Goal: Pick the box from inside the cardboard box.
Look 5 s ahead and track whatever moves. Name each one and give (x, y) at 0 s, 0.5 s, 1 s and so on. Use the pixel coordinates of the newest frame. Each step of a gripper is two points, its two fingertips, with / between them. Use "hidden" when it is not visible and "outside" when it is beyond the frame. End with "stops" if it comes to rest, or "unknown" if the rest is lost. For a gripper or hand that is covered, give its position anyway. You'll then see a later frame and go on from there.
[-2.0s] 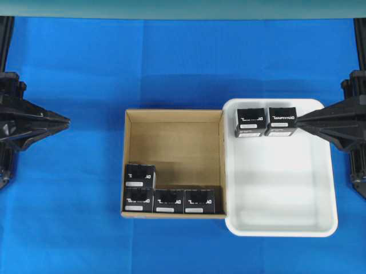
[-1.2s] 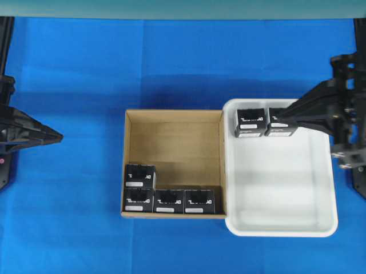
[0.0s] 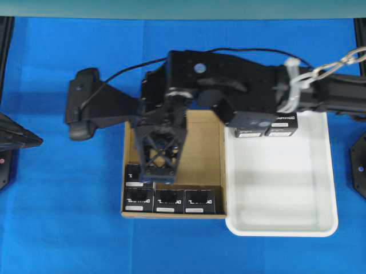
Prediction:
small black box with white label: (140, 176) (140, 176) (140, 176) (140, 176) (140, 176) (140, 176) (140, 174) (141, 168) (141, 161) (141, 153) (141, 152)
robot's right gripper: (147, 149)/(147, 149) (139, 160)/(139, 160) (133, 174)/(135, 147) (136, 184)/(137, 147) (136, 185)/(138, 150) (136, 187)/(138, 152) (136, 189)/(137, 154) (135, 179)/(137, 145) (132, 161)/(136, 128) (130, 155)/(133, 121) (128, 152)/(130, 115)

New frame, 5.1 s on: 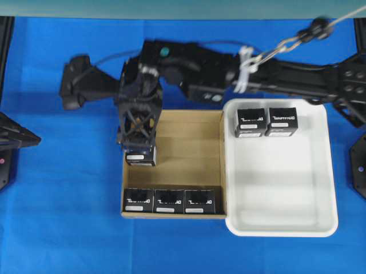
small black box with white label: (141, 152) (141, 152) (141, 152) (141, 152) (141, 152) (141, 152) (141, 152) (141, 152) (141, 151) (144, 142) (169, 108)
robot's right gripper: (127, 148)/(130, 111) (121, 115)/(126, 68) (123, 98)/(130, 50) (124, 111)/(130, 65) (125, 152)/(127, 113) (132, 167)/(132, 131) (134, 169)/(134, 133) (136, 172)/(136, 138) (135, 166)/(137, 144) (130, 160)/(132, 136) (163, 128)/(165, 99)

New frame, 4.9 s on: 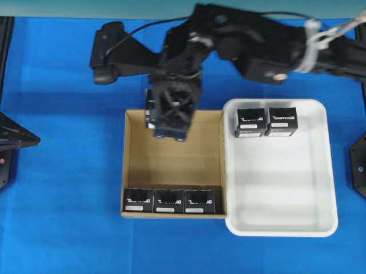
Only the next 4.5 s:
small black box with white label: (163, 110) (195, 99) (245, 111) (266, 132) (264, 151) (253, 157) (250, 158) stops
robot's right gripper: (157, 128)/(159, 101) (192, 120)/(192, 89) (249, 128)/(248, 98) (262, 149)/(261, 122) (261, 167)/(259, 142) (249, 172)/(247, 149) (245, 173)/(244, 151) (244, 175)/(244, 150) (245, 173)/(243, 137) (258, 143)/(260, 104)

